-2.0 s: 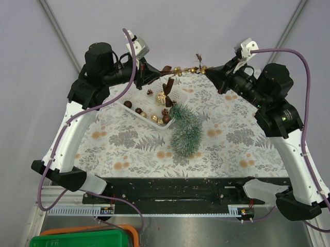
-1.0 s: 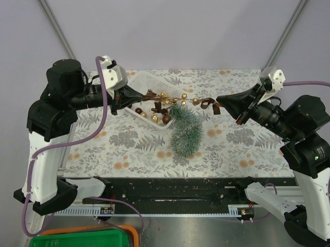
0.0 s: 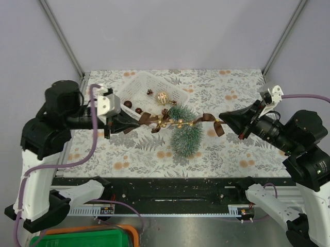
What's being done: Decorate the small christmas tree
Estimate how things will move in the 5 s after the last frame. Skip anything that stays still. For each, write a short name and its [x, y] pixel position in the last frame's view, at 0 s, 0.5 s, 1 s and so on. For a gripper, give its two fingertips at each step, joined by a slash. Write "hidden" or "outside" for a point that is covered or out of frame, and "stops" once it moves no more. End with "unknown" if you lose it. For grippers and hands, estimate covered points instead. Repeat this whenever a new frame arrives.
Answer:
brown ribbon garland with gold beads: [176, 123] [181, 127] [185, 131] [186, 132] [185, 137] [185, 137] [187, 137] [187, 135] [188, 134] [189, 133] [187, 137]
robot's left gripper: [141, 123]/[141, 123] [154, 131]/[154, 131] [163, 135]/[164, 137] [166, 125]/[168, 129] [169, 118]/[172, 125] [169, 112]/[172, 120] [156, 101]/[161, 107] [150, 98]/[156, 104] stops
robot's right gripper: [219, 113]/[219, 113] [220, 127]/[220, 127] [224, 123]/[224, 123] [212, 110]/[212, 110] [199, 115]/[203, 114] [199, 116]/[212, 114] [206, 116]/[221, 115] [207, 120]/[222, 118] [211, 111]/[229, 110] [203, 103]/[219, 101] [197, 119]/[209, 117]

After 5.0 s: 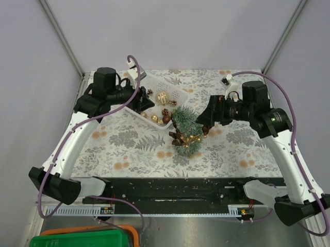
white plastic basket: [153, 99] [153, 99] [153, 99] [153, 99] [153, 99] [153, 99] [153, 99] [153, 99] [157, 100] [206, 90] [215, 103]
glossy dark brown bauble: hidden [138, 111] [138, 111] hidden hidden [138, 111] [138, 111] [138, 111] [142, 110] [191, 91] [204, 107]
matte dark brown bauble: hidden hidden [128, 104] [128, 104] hidden [128, 104] [128, 104] hidden hidden [191, 82] [197, 93]
large ribbed gold bauble: [162, 98] [162, 98] [162, 98] [162, 98] [162, 98] [162, 98] [162, 98] [162, 98] [164, 97] [205, 91] [222, 102]
small gold bauble: [143, 115] [143, 115] [143, 115] [143, 115] hidden [143, 115] [143, 115] [143, 115] [148, 114] [192, 97] [197, 108]
small shiny gold bauble: [154, 118] [154, 118] [154, 118] [154, 118] [154, 118] [154, 118] [154, 118] [154, 118] [158, 117] [196, 107] hidden
copper brown bauble: [167, 119] [167, 119] [167, 119] [167, 119] [167, 119] [167, 119] [167, 119] [167, 119] [168, 119] [198, 113] [203, 125]
small pine cone: [150, 92] [150, 92] hidden hidden hidden [150, 92] [150, 92] [150, 92] [152, 91] [208, 81] [223, 95]
small pine cone: [165, 112] [165, 112] [165, 112] [165, 112] [165, 112] [165, 112] [165, 112] [165, 112] [168, 111] [208, 105] [211, 122]
small pine cone: [173, 103] [173, 103] [173, 103] [173, 103] [173, 103] [173, 103] [173, 103] [173, 103] [177, 102] [217, 103] [220, 121]
robot's left gripper: [149, 97]/[154, 104] [150, 91]/[154, 98] [150, 83]/[154, 89] [161, 96]/[163, 104] [170, 104]/[170, 113] [145, 71]/[153, 87] [132, 90]/[139, 95] [135, 98]/[141, 102] [134, 101]/[140, 106] [133, 101]/[139, 107] [138, 99]/[146, 108]
robot's right gripper: [196, 120]/[208, 118] [199, 126]/[207, 123] [207, 131]/[220, 130] [213, 132]/[223, 124] [207, 127]/[217, 122] [215, 76]/[230, 74] [188, 64]/[198, 67] [178, 86]/[190, 86] [187, 101]/[192, 101] [232, 105]/[237, 107] [237, 126]/[243, 131]

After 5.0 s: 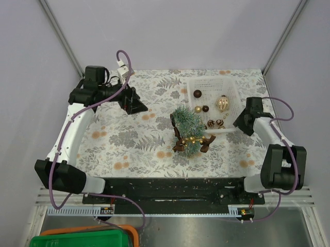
glossy dark brown bauble: [205, 109] [207, 107] [209, 104] [209, 103] hidden hidden hidden [208, 103] hidden [219, 100] [220, 107]
large ribbed gold bauble: [223, 103] [223, 105] hidden hidden [224, 109] [225, 111] [225, 110] [225, 110] [225, 109] [225, 108] [225, 106]
robot's left gripper: [140, 98]/[148, 108] [148, 95]/[153, 104] [150, 100]/[156, 107] [148, 102]/[156, 108] [147, 102]/[155, 109] [146, 103]/[154, 109] [146, 102]/[154, 109] [146, 103]/[154, 109] [163, 108]/[165, 117] [150, 100]/[154, 113] [161, 100]/[161, 123]
robot's right gripper: [237, 126]/[244, 132] [240, 96]/[250, 105] [208, 113]/[218, 118] [209, 119]/[216, 122] [207, 98]/[216, 102] [206, 106]/[214, 109] [207, 104]/[215, 108] [207, 102]/[213, 105] [211, 90]/[218, 93] [216, 99]/[223, 101] [215, 111]/[220, 110]

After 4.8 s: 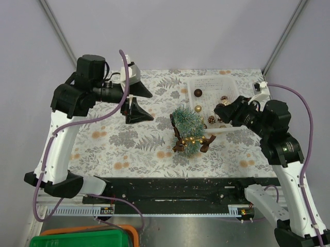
small frosted green christmas tree: [188, 132] [188, 132] [189, 130] [191, 129] [189, 131] [188, 131] [188, 130] [191, 129] [194, 129] [194, 129] [192, 130]
glossy dark brown bauble: [220, 108] [219, 107] [210, 104] [204, 103] [206, 105] [207, 107] [207, 108] [207, 109] [207, 110] [210, 109] [212, 107]
robot's left gripper: [153, 97]/[154, 117] [174, 98]/[174, 118] [180, 105]/[179, 114] [180, 107]/[180, 110] [180, 108]/[180, 108] [165, 96]/[168, 119] [172, 110]/[173, 132] [183, 102]/[186, 123] [187, 108]/[187, 114] stops
robot's right gripper: [215, 109]/[221, 110] [213, 109]/[218, 108] [207, 101]/[211, 101] [199, 105]/[203, 104] [201, 108]/[206, 106] [202, 109]/[206, 108] [202, 110]/[206, 108] [203, 112]/[207, 110] [202, 112]/[207, 110] [203, 112]/[207, 110] [207, 110]/[212, 108]

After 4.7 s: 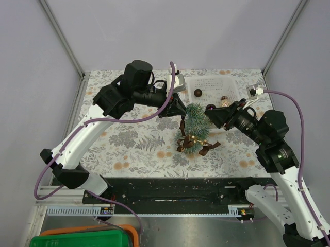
small frosted green christmas tree: [194, 129] [189, 131] [187, 132] stops
glossy dark brown bauble: [211, 109] [213, 106] [213, 104] [211, 101] [206, 97] [202, 94] [197, 96] [197, 98] [199, 99] [198, 99] [210, 108]
robot's left gripper: [186, 110]/[187, 113] [186, 107]/[186, 115] [184, 97]/[186, 118] [184, 106]/[185, 111] [184, 109]/[184, 109] [184, 109]/[184, 109] stops
robot's right gripper: [205, 111]/[210, 109] [208, 109]/[213, 107] [208, 106]/[213, 104] [206, 103]/[211, 101] [201, 99]/[206, 98] [197, 96]/[200, 96] [191, 96]/[194, 96] [193, 100]/[197, 99] [195, 101]/[199, 100] [193, 100]/[197, 99] [205, 109]/[210, 108]

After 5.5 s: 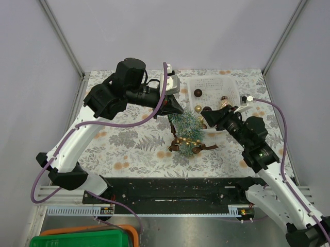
glossy dark brown bauble: [207, 111] [208, 111] [209, 112] [209, 113] [206, 116] [205, 117] [205, 114] [202, 110] [202, 112] [205, 119] [208, 124]
robot's right gripper: [202, 111]/[207, 112] [205, 111]/[209, 111] [205, 112]/[209, 112] [205, 113]/[209, 114] [204, 118]/[208, 118] [200, 117]/[204, 118] [201, 114]/[205, 114] [197, 110]/[201, 110] [197, 113]/[202, 114] [200, 120]/[205, 120] [203, 127]/[207, 127]

